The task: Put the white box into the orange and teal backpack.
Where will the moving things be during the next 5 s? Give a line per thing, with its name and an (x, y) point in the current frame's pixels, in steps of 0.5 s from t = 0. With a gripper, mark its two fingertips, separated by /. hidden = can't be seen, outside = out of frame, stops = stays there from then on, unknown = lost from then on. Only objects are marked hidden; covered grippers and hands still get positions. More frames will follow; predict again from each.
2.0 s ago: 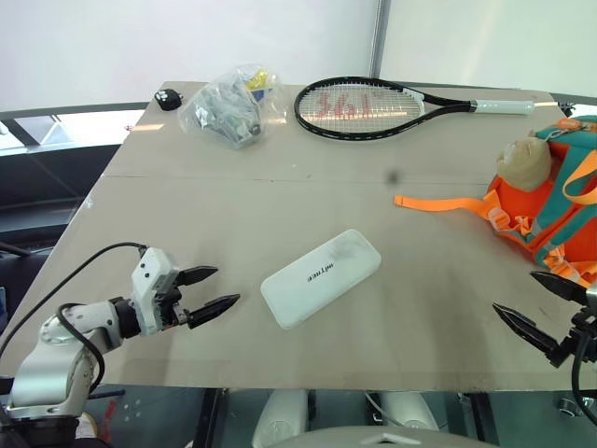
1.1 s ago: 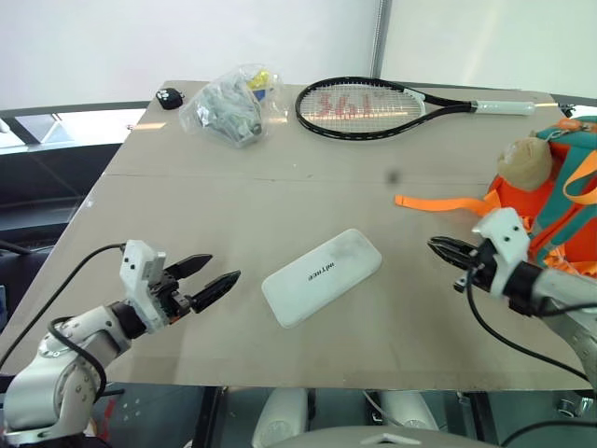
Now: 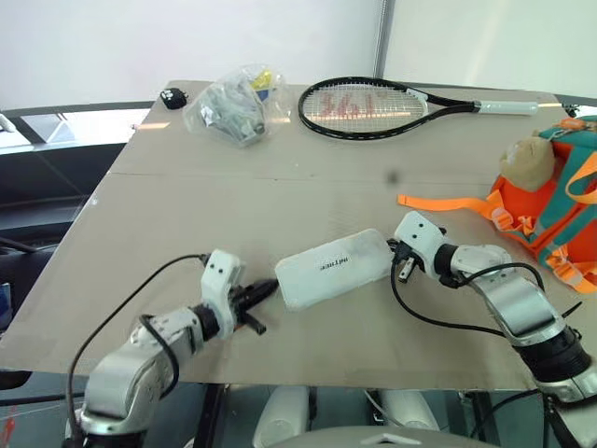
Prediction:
white box: (336, 269) (341, 278) (333, 280) (348, 275) (358, 274) (358, 279) (343, 279) (348, 281) (324, 213) (331, 195) (305, 171)
orange and teal backpack: (556, 198) (556, 198) (556, 198) (556, 198) (556, 198) (556, 198) (556, 198) (556, 198) (556, 198) (562, 196) (530, 188)
tan plush keychain: (524, 163) (524, 163) (524, 163) (524, 163) (524, 163) (524, 163) (524, 163) (524, 163) (524, 163) (535, 157) (468, 136)
left gripper: (276, 280)/(279, 283) (295, 250)/(297, 253) (259, 290)/(262, 293) (286, 283)/(288, 287) (293, 274)/(298, 277) (301, 281)/(309, 278) (326, 282)/(335, 276) (327, 284)/(336, 280) (305, 222)/(312, 217) (313, 205)/(320, 200) (293, 182)/(298, 175)
right gripper: (385, 245)/(388, 241) (397, 260)/(400, 257) (407, 259)/(409, 256) (405, 266)/(408, 262) (415, 274)/(418, 271) (414, 276)/(417, 273) (401, 277)/(404, 273) (409, 274)/(417, 265) (538, 268)/(590, 257) (534, 191)/(539, 191) (465, 147)/(468, 144)

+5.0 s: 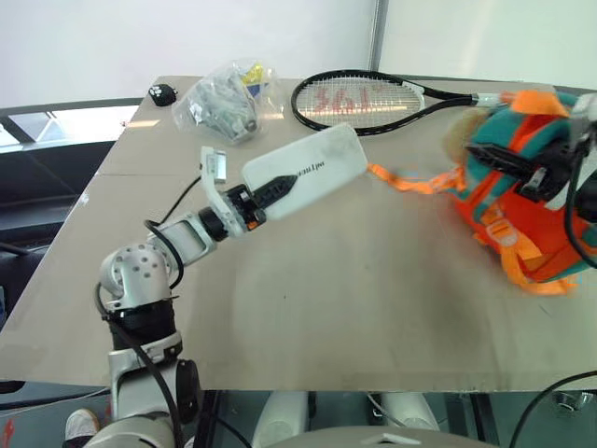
white box: (305, 171) (308, 153) (384, 161) (407, 189) hidden hidden hidden hidden hidden hidden hidden
orange and teal backpack: (530, 188) (511, 189) (513, 208) (519, 212) (509, 213) (496, 205) (500, 205) (497, 199) (491, 168) (491, 174) (491, 175)
tan plush keychain: (468, 136) (442, 175) (454, 210) (474, 239) (443, 216) (432, 194) (450, 203) (437, 203) (385, 184) (384, 242) (371, 217)
left gripper: (293, 182)/(298, 175) (292, 167)/(298, 161) (356, 167)/(361, 172) (398, 186)/(402, 200) (485, 182)/(488, 201) (419, 145)/(430, 163) (432, 187)/(447, 202) (430, 195)/(434, 199) (370, 178)/(373, 181) (372, 237)/(375, 241) (340, 188)/(357, 208)
right gripper: (465, 147)/(468, 144) (477, 216)/(479, 213) (496, 238)/(497, 236) (500, 227)/(502, 224) (483, 235)/(485, 233) (479, 238)/(481, 235) (479, 231)/(480, 228) (487, 218)/(489, 215) (530, 149)/(534, 146) (540, 157)/(544, 152) (509, 226)/(558, 201)

